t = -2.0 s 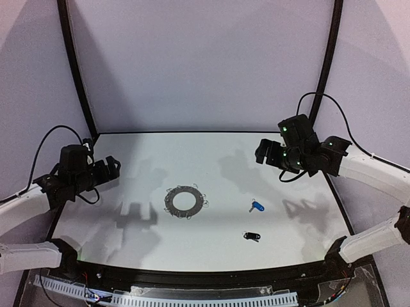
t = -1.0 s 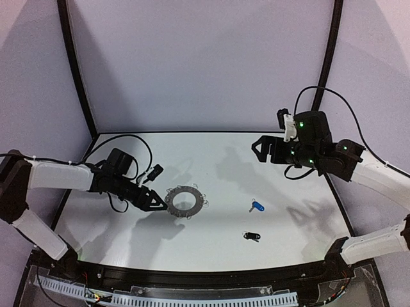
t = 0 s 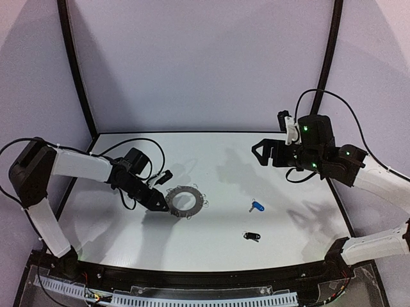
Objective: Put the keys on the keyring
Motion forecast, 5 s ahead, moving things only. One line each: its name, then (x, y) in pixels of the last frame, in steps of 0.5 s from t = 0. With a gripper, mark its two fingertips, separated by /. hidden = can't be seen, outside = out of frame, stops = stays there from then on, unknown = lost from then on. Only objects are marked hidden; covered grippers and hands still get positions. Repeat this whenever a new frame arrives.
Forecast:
metal ring disc with keyrings: (184, 201) (186, 200) (186, 200) (185, 200) (184, 199) (187, 197) (190, 196) (190, 198) (199, 194) (208, 201) (191, 201)
left gripper: (168, 208)/(168, 210) (169, 209)/(170, 211) (170, 208)/(170, 210) (170, 207)/(170, 209) (170, 207)/(170, 209) (173, 200)/(173, 202) (181, 183)/(180, 185) (192, 177)/(191, 180) (199, 176)/(198, 179) (201, 177)/(199, 180) (201, 173)/(200, 176)
right gripper: (254, 146)/(251, 149) (256, 144)/(253, 148) (259, 144)/(256, 148) (262, 145)/(259, 149) (263, 146)/(261, 150) (263, 147)/(260, 151) (255, 148)/(252, 153) (233, 147)/(231, 160) (214, 157)/(214, 173) (204, 168)/(205, 180) (201, 174)/(201, 178)

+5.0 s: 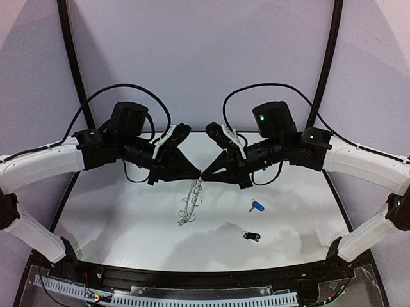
metal ring disc with keyrings: (191, 201) (201, 190) (204, 191) (208, 185) (209, 181) (208, 180) (206, 179) (204, 181) (199, 184) (192, 188) (185, 193)
left gripper: (201, 173)/(200, 176) (198, 161)/(195, 178) (201, 154)/(200, 163) (203, 151)/(202, 157) (204, 154)/(203, 161) (204, 153)/(203, 160) (205, 152)/(204, 158) (205, 154)/(204, 157) (202, 157)/(201, 160) (197, 162)/(196, 165) (190, 168)/(189, 171)
right gripper: (201, 175)/(201, 178) (205, 169)/(205, 172) (203, 161)/(203, 165) (205, 152)/(205, 156) (206, 148)/(206, 152) (206, 149)/(206, 153) (206, 150)/(206, 155) (205, 152)/(205, 156) (205, 150)/(204, 160) (220, 142)/(213, 157) (251, 137)/(230, 148)

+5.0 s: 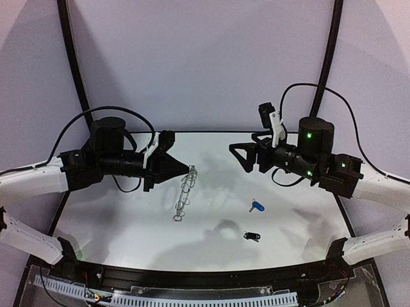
key with blue tag: (257, 206) (257, 206) (257, 206) (257, 206) (257, 206) (257, 206) (257, 206) (257, 206) (257, 206) (256, 203) (242, 188)
left gripper: (190, 168)/(189, 171) (188, 168)/(187, 171) (184, 169)/(184, 171) (182, 173)/(182, 175) (181, 174)/(181, 177) (181, 174)/(180, 176) (180, 173)/(179, 176) (179, 173)/(179, 175) (179, 173)/(179, 175) (180, 173)/(180, 176) (184, 172)/(184, 174)
right gripper: (251, 136)/(229, 147) (252, 162)/(246, 167) (246, 189)/(241, 193) (243, 199)/(237, 204) (244, 197)/(237, 200) (249, 198)/(244, 200) (251, 198)/(247, 199) (252, 199)/(249, 200) (254, 200)/(251, 200) (254, 197)/(251, 197) (240, 178)/(239, 179)

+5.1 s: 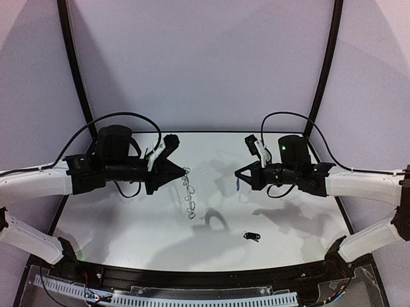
metal ring disc with keyrings: (190, 193) (192, 200) (197, 197) (196, 202) (199, 198) (201, 195) stops
key with blue tag: (238, 183) (228, 176) (214, 181) (208, 180) stops
left gripper: (186, 171)/(185, 174) (191, 175)/(190, 177) (195, 175)/(193, 178) (198, 177)/(196, 180) (201, 173)/(199, 177) stops
right gripper: (235, 172)/(234, 174) (225, 162)/(225, 165) (211, 167)/(211, 170) (204, 167)/(204, 171) (204, 167)/(204, 170) (205, 166)/(205, 169) stops

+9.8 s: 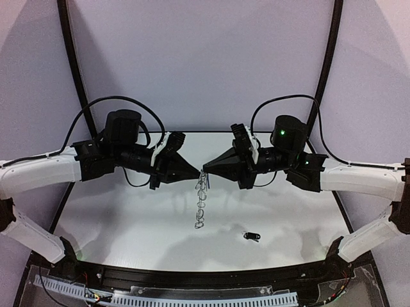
metal ring disc with keyrings: (201, 199) (200, 197) (200, 199) (199, 200) (198, 202) (198, 204) (199, 205) (201, 198) (201, 189) (209, 173) (215, 173)
key with blue tag: (208, 180) (207, 182) (208, 185) (209, 185) (209, 185) (208, 185) (207, 181) (205, 176) (208, 168) (215, 155) (221, 156)
left gripper: (201, 173)/(199, 176) (199, 174)/(197, 178) (199, 176)/(197, 180) (199, 177)/(197, 181) (198, 177)/(197, 181) (199, 178)/(198, 182) (199, 180)/(198, 184) (197, 164)/(193, 199) (177, 136)/(187, 167) (176, 129)/(191, 151) (195, 139)/(207, 158)
right gripper: (203, 166)/(203, 170) (202, 168)/(202, 172) (203, 171)/(204, 175) (204, 172)/(205, 176) (204, 173)/(204, 177) (201, 172)/(201, 176) (196, 170)/(197, 174) (193, 164)/(194, 168) (199, 156)/(199, 159) (208, 143)/(208, 146) (216, 142)/(215, 145)

